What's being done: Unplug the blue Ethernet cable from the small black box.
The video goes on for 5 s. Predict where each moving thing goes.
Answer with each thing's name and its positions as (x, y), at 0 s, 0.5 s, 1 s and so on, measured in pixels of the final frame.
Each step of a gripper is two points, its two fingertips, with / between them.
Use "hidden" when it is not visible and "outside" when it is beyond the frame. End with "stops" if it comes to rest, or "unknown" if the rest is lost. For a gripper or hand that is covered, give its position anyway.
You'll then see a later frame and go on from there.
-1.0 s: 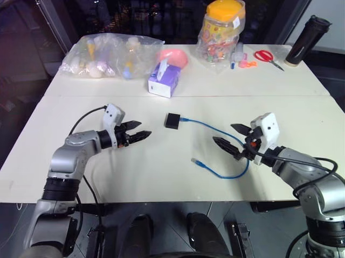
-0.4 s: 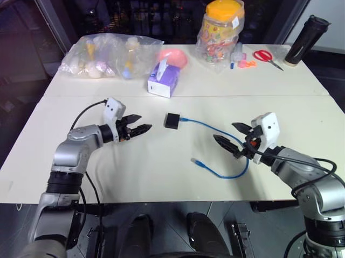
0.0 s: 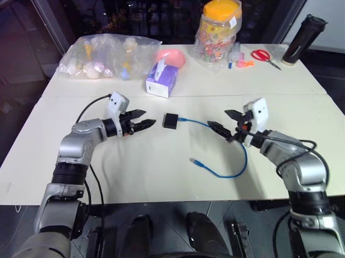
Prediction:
small black box: (171, 121) (167, 121) (164, 119) (171, 91) (175, 80) (178, 80) (178, 79) (178, 84) (178, 89) (186, 93) (194, 99)
blue Ethernet cable: (218, 149) (216, 149) (213, 149) (217, 129) (219, 121) (221, 121) (225, 120) (229, 125) (233, 130) (245, 142) (251, 150)
left gripper: (146, 112)/(156, 120) (137, 124)/(144, 136) (136, 123)/(145, 134) (160, 90)/(167, 96) (175, 79)/(180, 82) (179, 80)/(183, 82) (179, 79)/(183, 81) (179, 84)/(183, 86) (179, 89)/(182, 91) (186, 93)/(190, 97) (192, 99)/(197, 103)
right gripper: (224, 111)/(207, 121) (189, 112)/(178, 126) (180, 119)/(177, 121) (189, 87)/(188, 92) (194, 76)/(192, 84) (199, 81)/(192, 88) (200, 84)/(191, 84) (196, 83)/(191, 82) (193, 82)/(191, 80) (222, 95)/(220, 95) (238, 111)/(232, 114)

